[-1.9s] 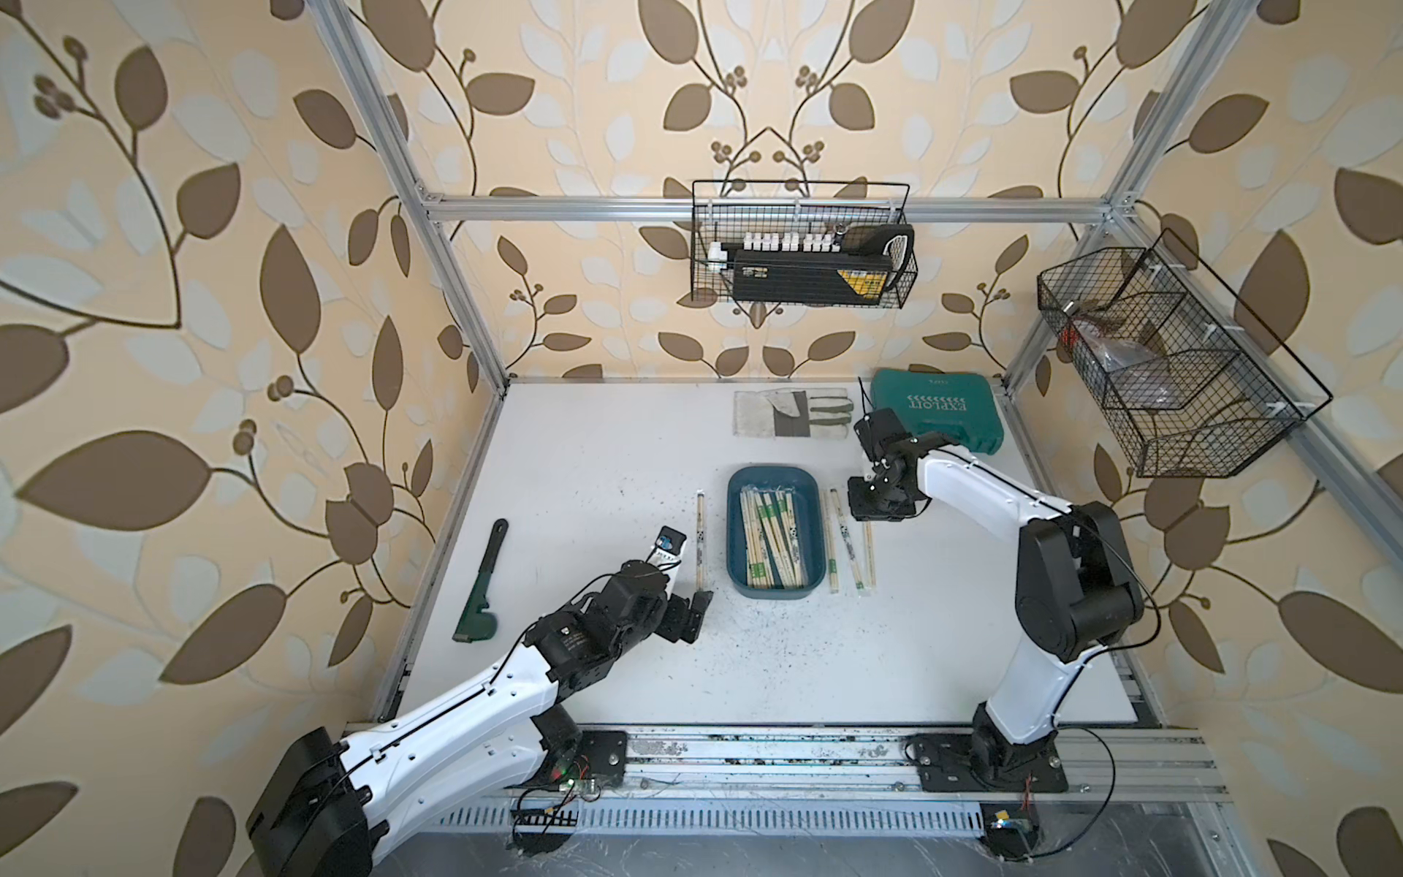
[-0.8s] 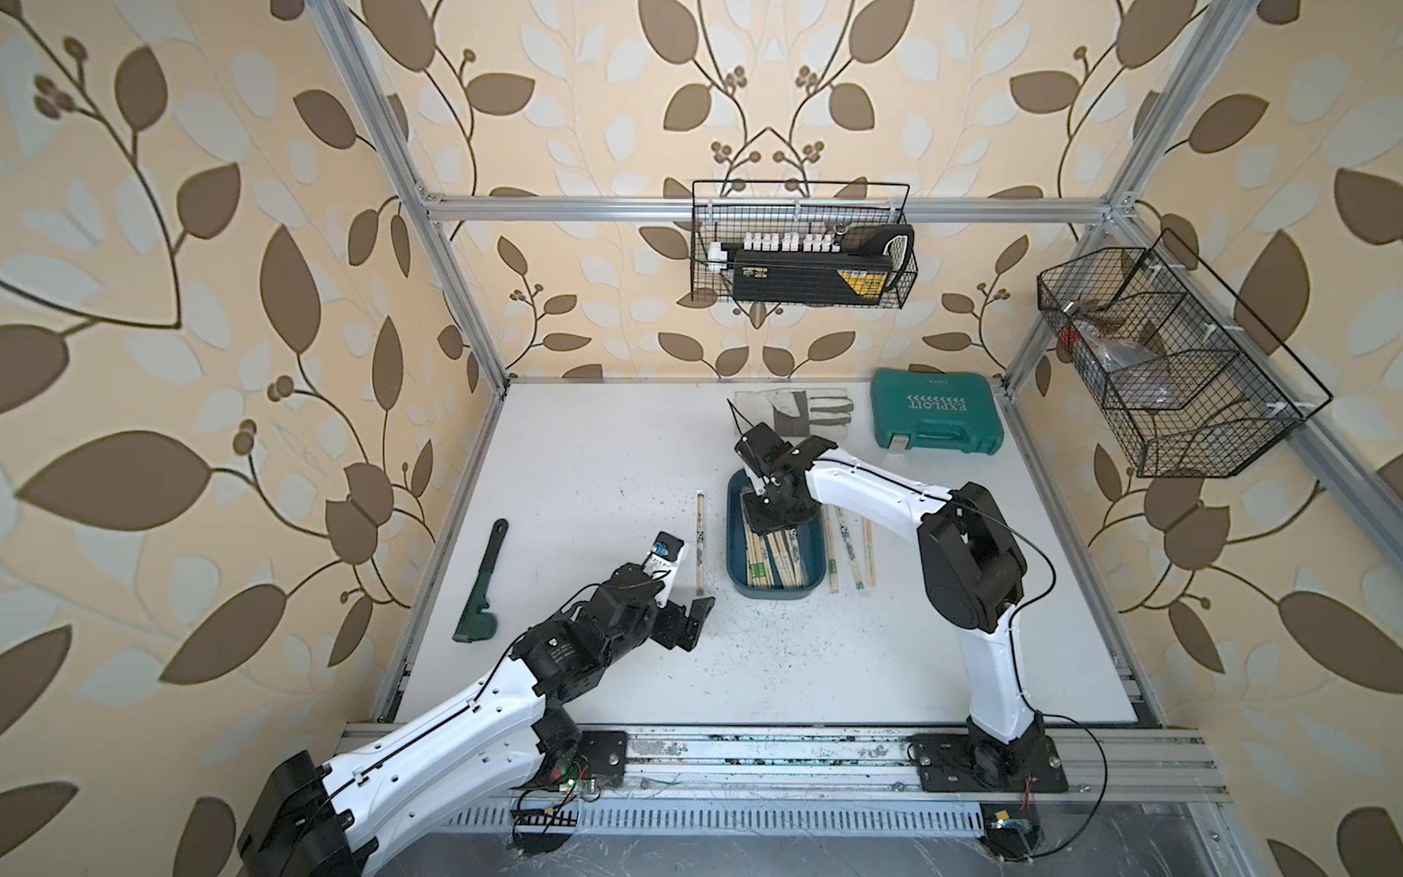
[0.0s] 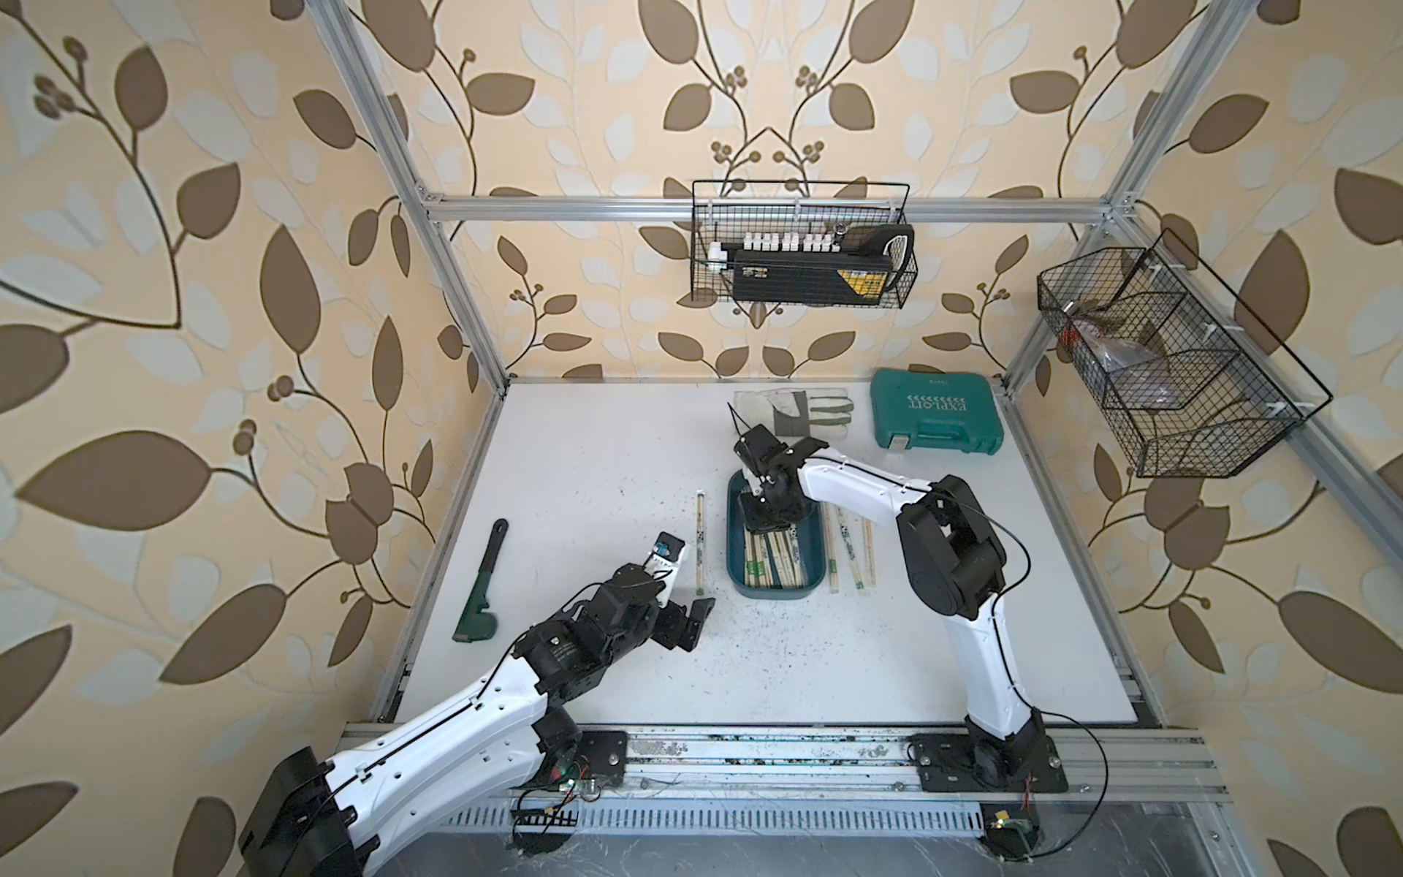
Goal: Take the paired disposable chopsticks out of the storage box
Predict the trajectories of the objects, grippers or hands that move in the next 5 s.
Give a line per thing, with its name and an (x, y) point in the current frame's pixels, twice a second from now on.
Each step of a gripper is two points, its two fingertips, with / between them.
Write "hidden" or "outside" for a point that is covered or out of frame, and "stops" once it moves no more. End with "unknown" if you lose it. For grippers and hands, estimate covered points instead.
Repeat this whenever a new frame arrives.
wrapped chopsticks with green band: (758, 539) (761, 537) (766, 529) (774, 517) (822, 522) (870, 526) (896, 531) stops
robot's left gripper: (662, 575)/(712, 602) (662, 575)/(712, 602) (662, 575)/(712, 602) (662, 575)/(712, 602) (662, 572)/(711, 599) (663, 574)/(712, 601) (663, 574)/(712, 601) (663, 574)/(713, 601) (663, 574)/(713, 602) (663, 574)/(713, 601) (658, 557)/(704, 574)
robot's right gripper: (752, 529)/(763, 527) (753, 526)/(759, 526) (756, 520)/(759, 519) (764, 503)/(767, 503) (796, 480)/(800, 480) (886, 498)/(889, 498) (890, 515)/(894, 515) (886, 518)/(890, 518) (881, 525)/(888, 525) (878, 525)/(892, 526) (877, 502)/(897, 503)

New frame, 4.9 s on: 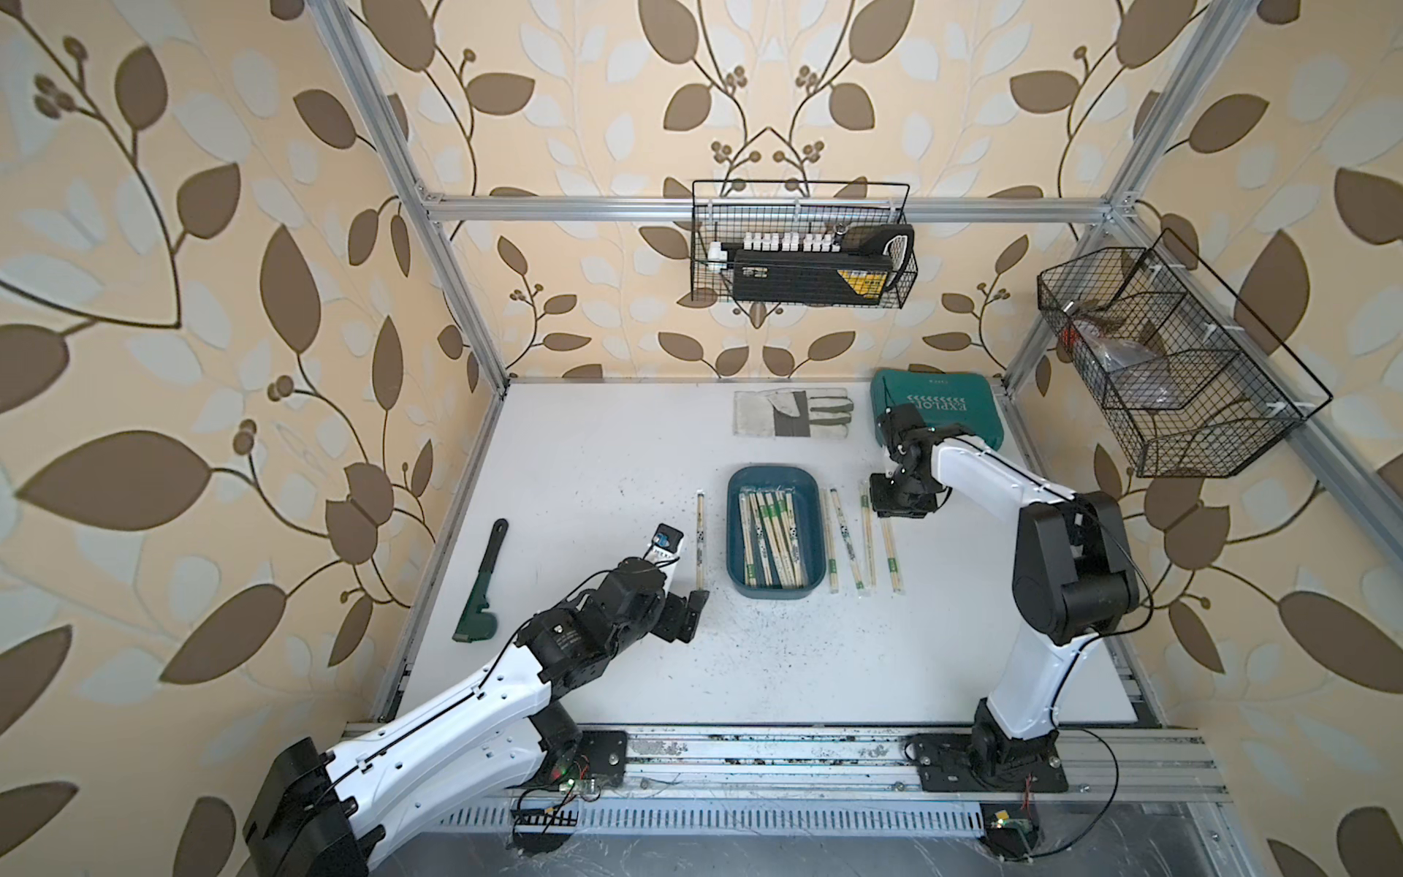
wrapped chopsticks with green print: (789, 537) (789, 537) (789, 537) (789, 537) (789, 537) (787, 539) (778, 534) (754, 528) (688, 538) (671, 544) (677, 546)
robot's left gripper: (657, 572)/(705, 595) (701, 516)/(738, 521) (760, 509)/(782, 511) (781, 521)/(800, 523) (786, 529)/(800, 530) (789, 530)/(792, 530) (787, 515)/(790, 515) (756, 504)/(759, 504) (666, 522)/(669, 522) (681, 536)/(683, 536) (683, 535)/(687, 535)
robot's right gripper: (879, 513)/(898, 514) (863, 515)/(885, 516) (874, 533)/(900, 533) (888, 528)/(916, 530) (886, 529)/(916, 531) (883, 530)/(913, 531) (880, 529)/(910, 531) (867, 531)/(905, 530) (829, 539)/(866, 526) stops

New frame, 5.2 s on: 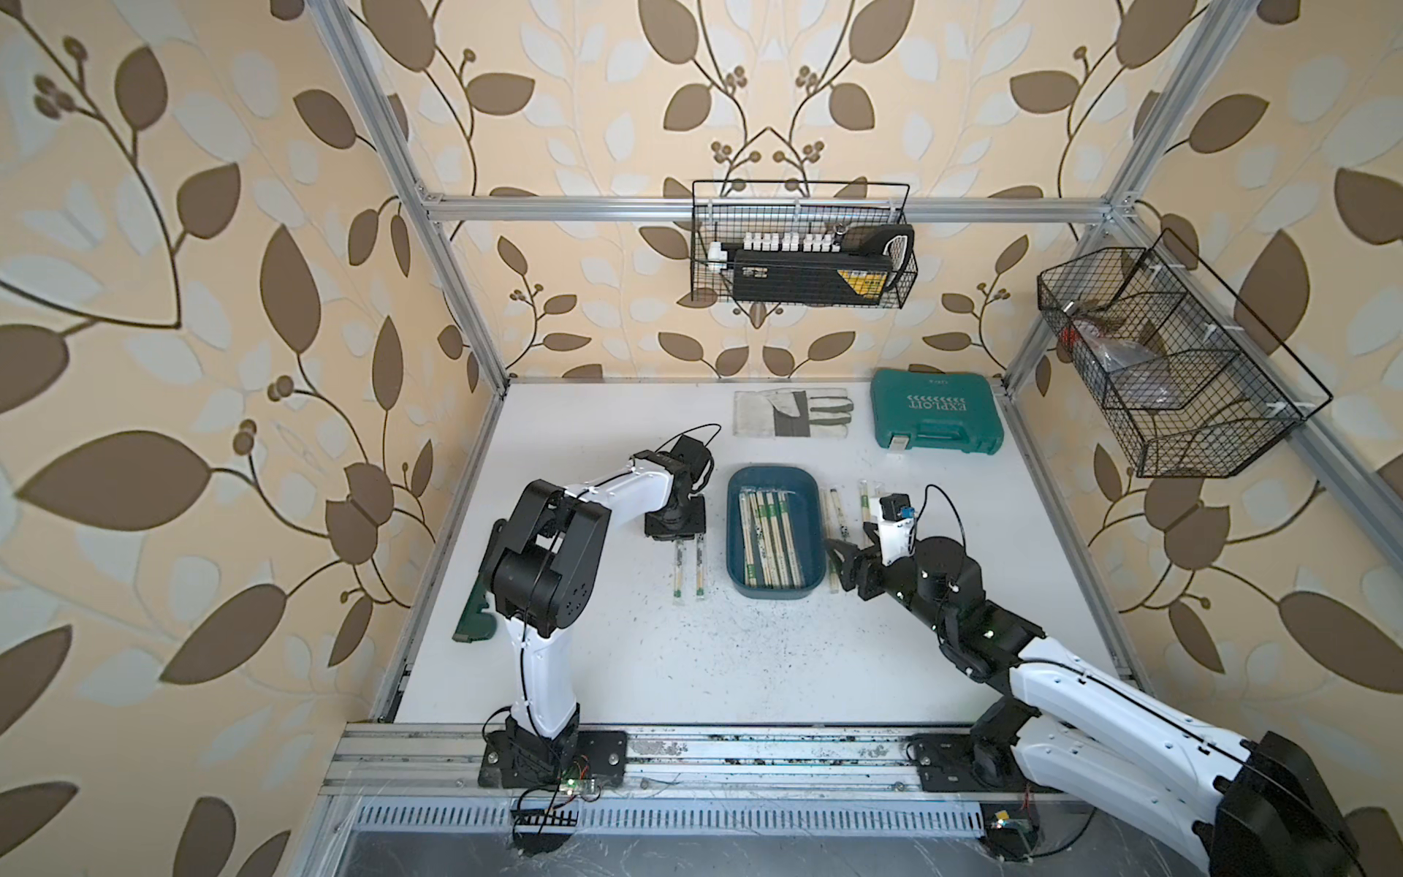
robot's left gripper: (678, 535)/(688, 535) (672, 534)/(690, 533) (720, 499)/(742, 499) (749, 518)/(766, 518) (756, 527)/(771, 528) (765, 529)/(777, 529) (770, 527)/(773, 527) (766, 520)/(772, 520) (761, 517)/(774, 517) (758, 527)/(775, 528) (764, 528)/(770, 529)
robot's right gripper: (826, 542)/(863, 528) (826, 543)/(864, 529) (838, 536)/(877, 524) (874, 531)/(917, 527) stops

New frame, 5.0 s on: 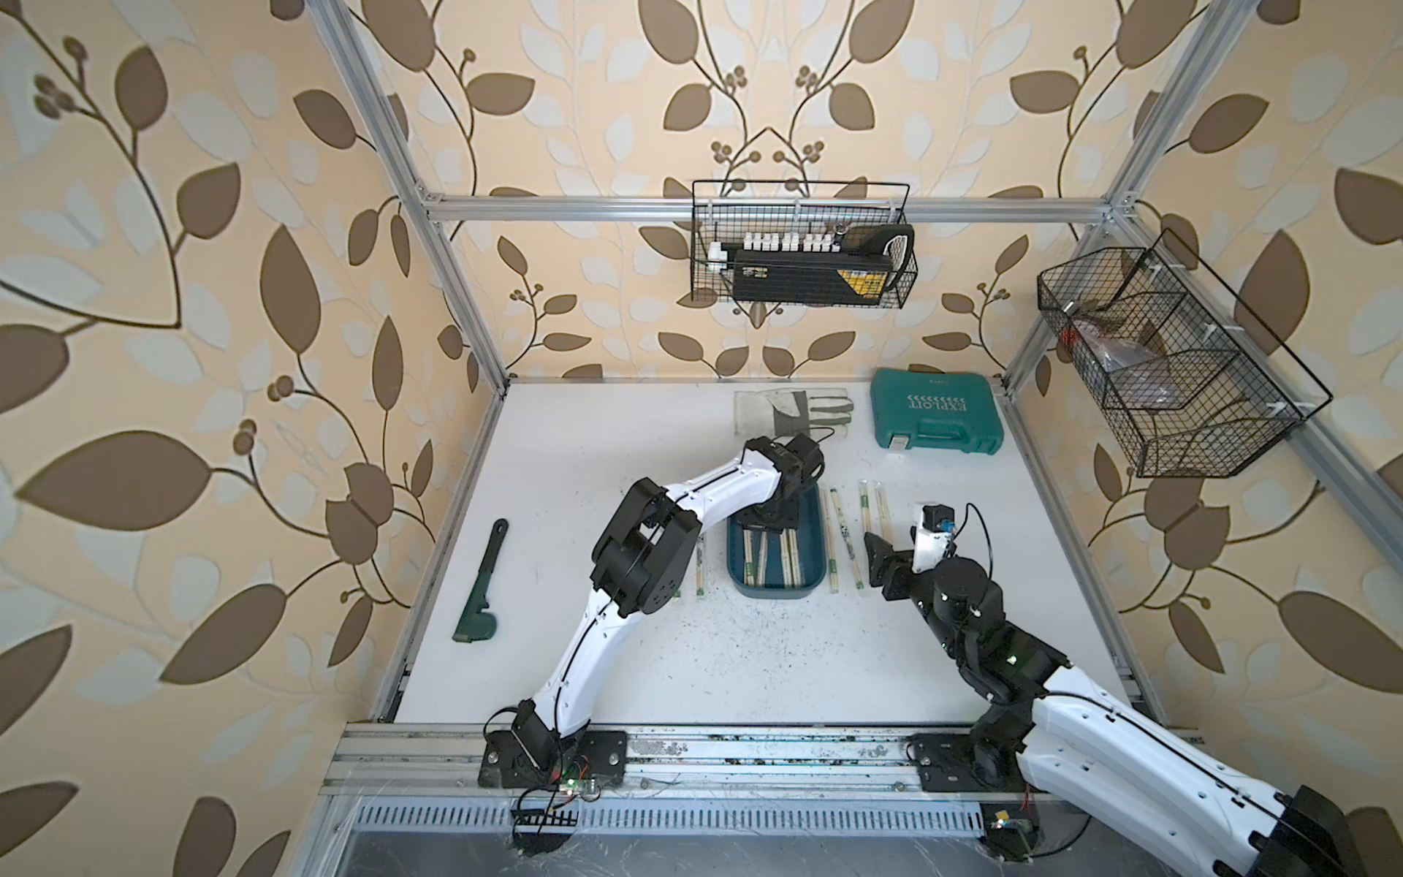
pale wrapped chopsticks with green label: (765, 537) (765, 536) (763, 526) (704, 532) (654, 538) stops
robot's left gripper: (764, 528)/(770, 529) (766, 526)/(769, 527) (766, 505)/(769, 506) (714, 486)/(718, 486) (657, 524)/(660, 524) (660, 529)/(663, 529) (655, 531)/(669, 531) (647, 515)/(667, 514) (632, 542)/(662, 543) (639, 554)/(678, 566) (642, 558)/(680, 570)
robot's right gripper: (867, 536)/(910, 532) (867, 536)/(910, 532) (867, 536)/(910, 532) (864, 537)/(908, 532) (843, 543)/(885, 531) (843, 544)/(885, 531) (843, 544)/(885, 531) (831, 535)/(873, 521) (770, 493)/(796, 489) (768, 522)/(785, 520) (762, 530)/(779, 528)

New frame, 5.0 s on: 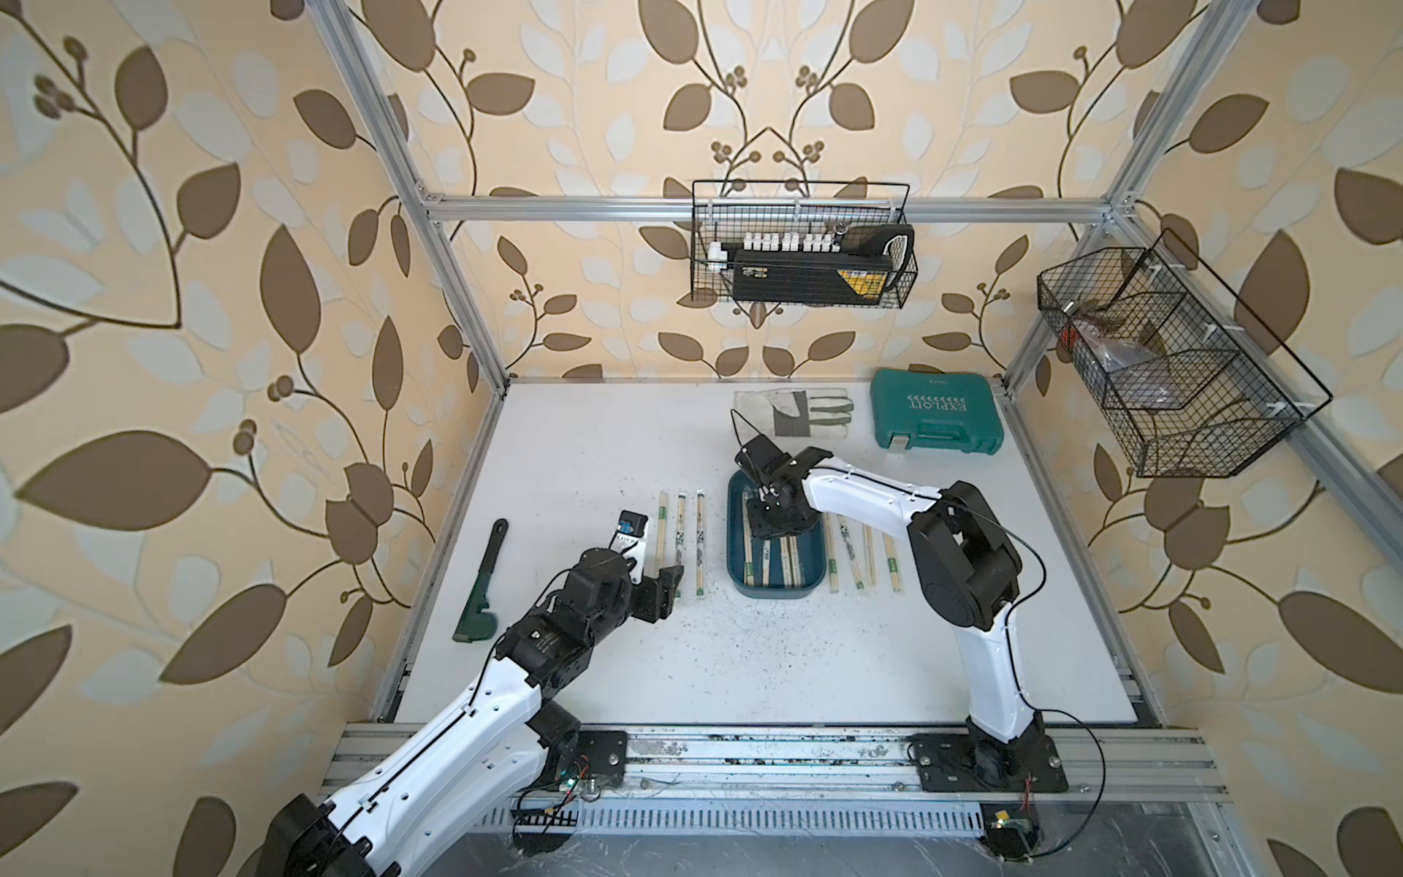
white wrapped chopsticks with dark print: (765, 539) (765, 538) (773, 526) (787, 506) (890, 502) (914, 533) stops
robot's right gripper: (761, 531)/(778, 529) (758, 526)/(771, 524) (763, 524)/(766, 524) (774, 488)/(776, 488) (875, 484)/(877, 484) (910, 520)/(912, 520) (902, 523)/(906, 523) (896, 517)/(909, 517) (870, 498)/(887, 498) (853, 519)/(869, 520) (857, 524)/(872, 525)

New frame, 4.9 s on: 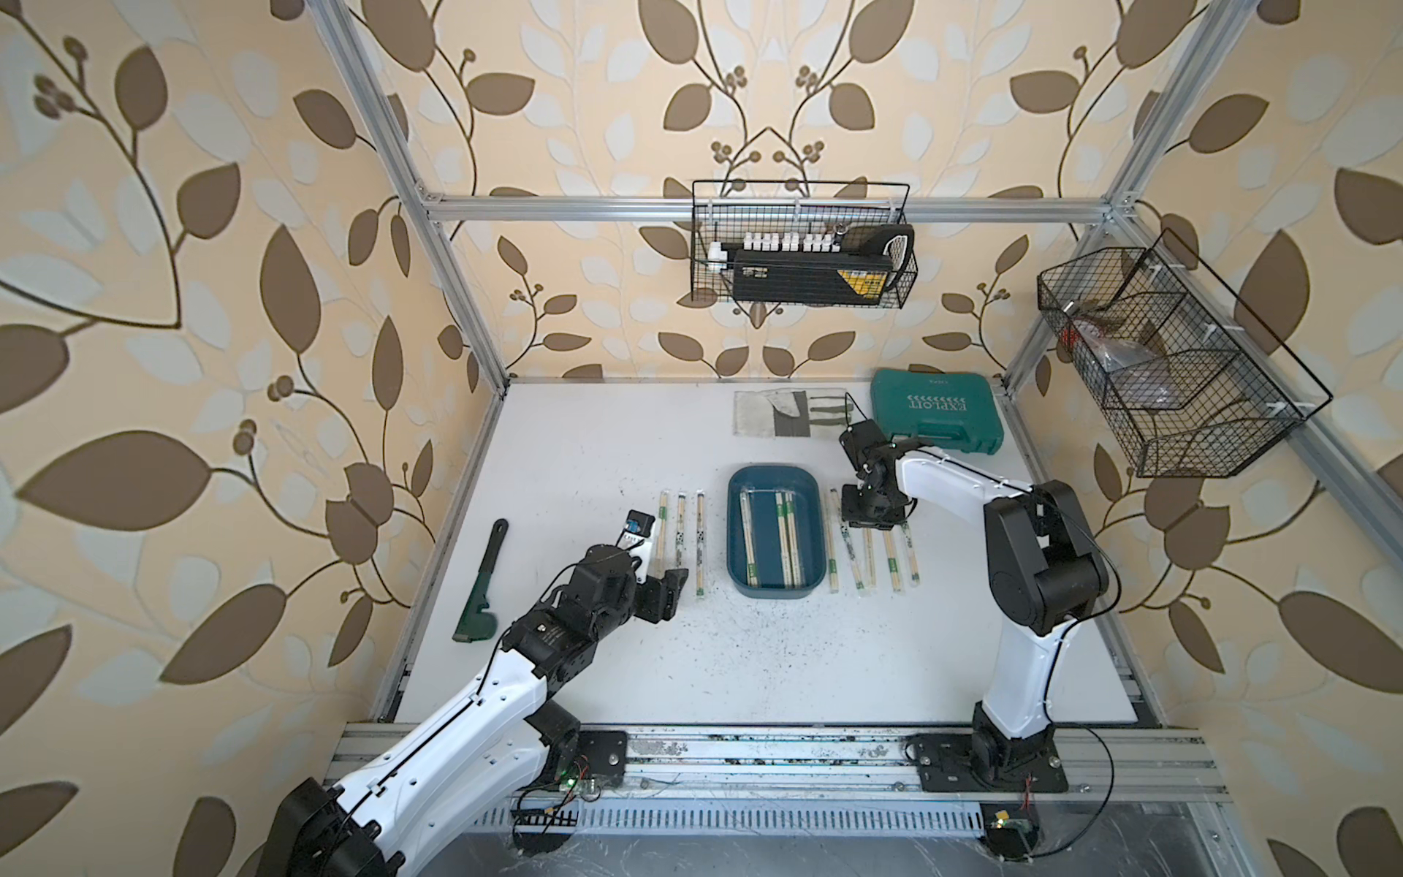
robot's left gripper: (645, 560)/(685, 573) (645, 560)/(685, 573) (645, 560)/(686, 573) (646, 560)/(686, 573) (646, 559)/(686, 572) (646, 559)/(686, 572) (647, 558)/(687, 572) (663, 532)/(705, 553) (659, 531)/(707, 562) stops
robot's right gripper: (855, 523)/(871, 524) (859, 526)/(870, 527) (860, 526)/(868, 526) (860, 526)/(868, 526) (861, 525)/(869, 526) (862, 527)/(876, 527) (863, 484)/(883, 486) (773, 510)/(798, 500) (763, 526)/(788, 514) stops

